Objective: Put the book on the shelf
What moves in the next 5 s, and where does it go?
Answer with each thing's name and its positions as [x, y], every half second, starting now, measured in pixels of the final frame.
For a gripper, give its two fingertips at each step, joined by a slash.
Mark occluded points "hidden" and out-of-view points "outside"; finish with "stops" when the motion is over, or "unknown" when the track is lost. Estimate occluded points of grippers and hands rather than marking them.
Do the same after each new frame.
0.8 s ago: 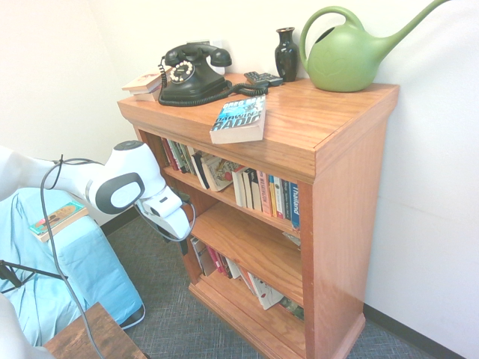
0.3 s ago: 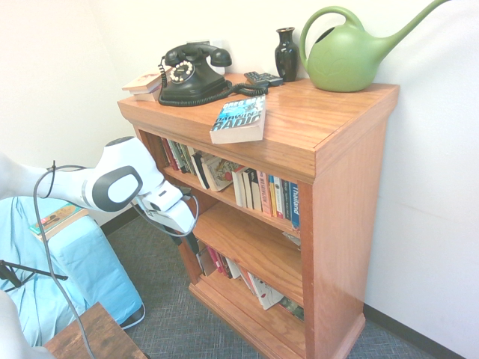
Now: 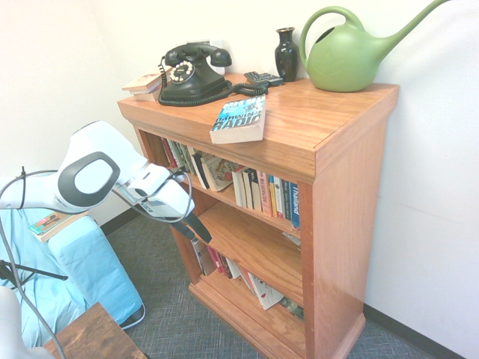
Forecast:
blue paperback book (Darwin's Radio): [239, 120] [239, 120] [239, 120] [239, 120] [239, 120] [239, 120] [237, 119] [229, 117] [222, 115] [181, 124] [142, 157]
gripper: [208, 236]/[193, 234] [232, 184]/[220, 202] [235, 136]/[230, 168] [239, 111]/[236, 144] [254, 112]/[250, 146] [256, 112]/[252, 146] [254, 119]/[251, 143] [250, 124]/[249, 135] [241, 125]/[241, 132] [180, 140]/[179, 145] [132, 194]/[130, 195]

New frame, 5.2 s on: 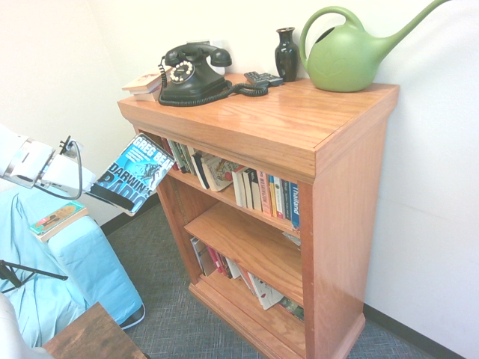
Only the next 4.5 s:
blue paperback book (Darwin's Radio): [133, 174] [163, 182] [183, 186] [201, 188] [208, 181] [214, 178] [218, 176] stops
gripper: [131, 205]/[129, 205] [156, 208]/[153, 208] [185, 216]/[182, 215] [198, 211]/[194, 210] [203, 202]/[200, 201] [210, 195]/[207, 193] [215, 190]/[212, 189] [219, 187]/[216, 186] [218, 193]/[211, 191] [207, 216]/[194, 210]

